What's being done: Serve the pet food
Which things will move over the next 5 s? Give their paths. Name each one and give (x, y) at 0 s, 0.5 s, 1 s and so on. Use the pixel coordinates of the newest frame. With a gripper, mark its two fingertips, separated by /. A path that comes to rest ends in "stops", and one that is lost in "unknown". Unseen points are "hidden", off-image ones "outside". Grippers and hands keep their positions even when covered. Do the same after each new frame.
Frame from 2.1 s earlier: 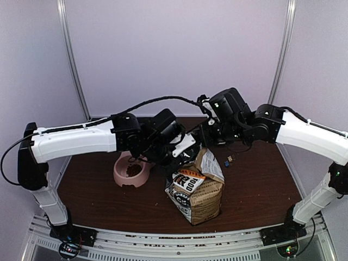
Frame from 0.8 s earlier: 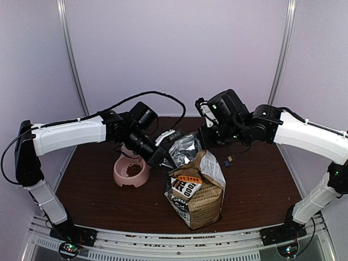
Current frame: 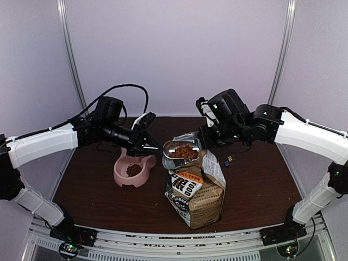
metal scoop: (176, 150) (173, 141) (172, 138) (165, 128) (144, 127) (125, 147) (117, 163) (115, 166) (113, 165) (111, 164) (110, 162)
robot's left gripper: (162, 151)/(162, 150) (157, 144)/(157, 143) (156, 141)/(156, 139) (148, 132)/(148, 130) (129, 134)/(128, 132) (112, 153)/(112, 151) (107, 168)/(107, 167) (105, 170)/(106, 169) (104, 168)/(105, 167) (102, 167)/(103, 166) (100, 164)/(102, 163)

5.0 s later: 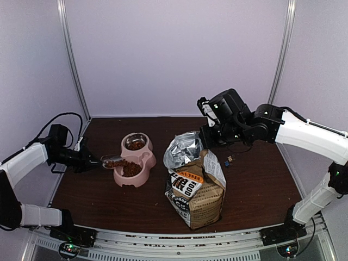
metal scoop: (110, 162) (109, 160) (110, 160) (109, 160) (108, 155) (130, 137) (145, 143) (160, 150) (173, 157) hidden hidden
robot's left gripper: (100, 164)/(102, 163) (100, 163)/(101, 162) (101, 161)/(103, 161) (101, 161)/(102, 160) (99, 156)/(101, 155) (115, 138)/(116, 139) (148, 134)/(150, 135) (157, 138)/(159, 139) (169, 155)/(171, 157) (186, 170)/(187, 172) (178, 163)/(180, 165)

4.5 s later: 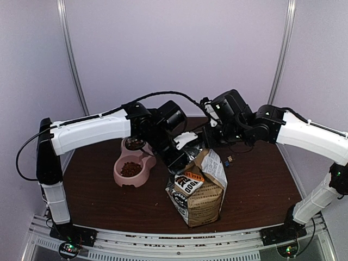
metal scoop: hidden hidden hidden hidden (174, 168) (175, 159) (175, 149) (174, 141) (167, 135) (138, 130) (123, 140)
robot's left gripper: (186, 170)/(187, 172) (179, 164)/(180, 166) (183, 175)/(184, 177) (182, 178)/(183, 179) (168, 168)/(169, 168) (161, 158)/(162, 157) (158, 152)/(159, 150) (157, 144)/(157, 142) (150, 139)/(150, 137) (123, 137)/(123, 135) (111, 147)/(112, 145)

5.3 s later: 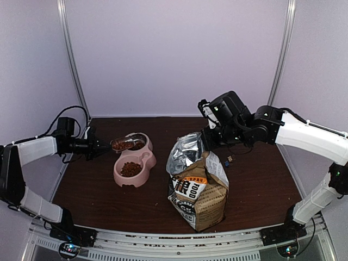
metal scoop: (120, 144) (120, 142) (119, 141) (123, 141) (124, 142) (122, 136) (114, 130) (98, 149) (92, 166) (91, 169) (90, 171)
robot's left gripper: (111, 148)/(111, 147) (111, 143)/(112, 142) (111, 145)/(112, 143) (114, 144)/(115, 142) (117, 142)/(118, 142) (116, 139)/(118, 140) (112, 133)/(114, 134) (92, 153)/(94, 152) (90, 172)/(92, 171) (94, 182)/(100, 178) (83, 181)/(98, 171)

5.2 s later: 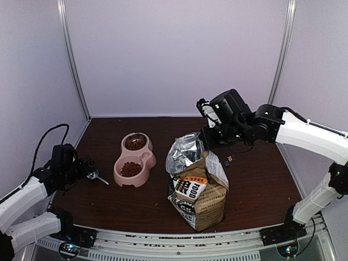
brown dog food bag: (197, 183) (191, 187) (184, 191) (183, 192) (183, 192) (183, 192) (183, 193) (183, 192) (178, 188) (178, 185) (179, 183)
robot's left gripper: (77, 172)/(94, 162) (99, 148)/(113, 149) (131, 150)/(137, 165) (143, 159)/(147, 177) (142, 161)/(145, 176) (153, 153)/(154, 162) (157, 155)/(158, 165) (156, 158)/(156, 158) (146, 150)/(146, 150) (144, 149)/(144, 149) (143, 148)/(143, 148)
robot's right gripper: (201, 137)/(201, 137) (190, 140)/(190, 140) (177, 150)/(177, 150) (176, 153)/(176, 153) (175, 154)/(175, 154) (174, 154)/(174, 154) (175, 153)/(175, 153) (175, 154)/(175, 153) (208, 140)/(218, 128) (207, 171)/(214, 155) (200, 174)/(201, 171)

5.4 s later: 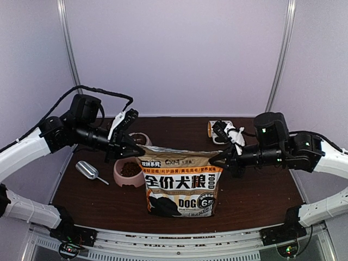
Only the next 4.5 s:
robot's left gripper: (143, 150)/(143, 151) (145, 152)/(145, 152) (145, 152)/(145, 152) (148, 146)/(148, 148) (152, 146)/(150, 163) (159, 153)/(159, 162) (158, 159)/(158, 159) (159, 155)/(159, 162) (159, 156)/(159, 157) (156, 155)/(156, 155)
robot's right gripper: (211, 160)/(211, 160) (211, 157)/(216, 147) (172, 158)/(181, 140) (174, 156)/(174, 156) (180, 158)/(180, 158) (180, 158)/(180, 158) (169, 155)/(172, 147) (167, 153)/(167, 153) (175, 156)/(176, 152) (192, 157)/(193, 154)

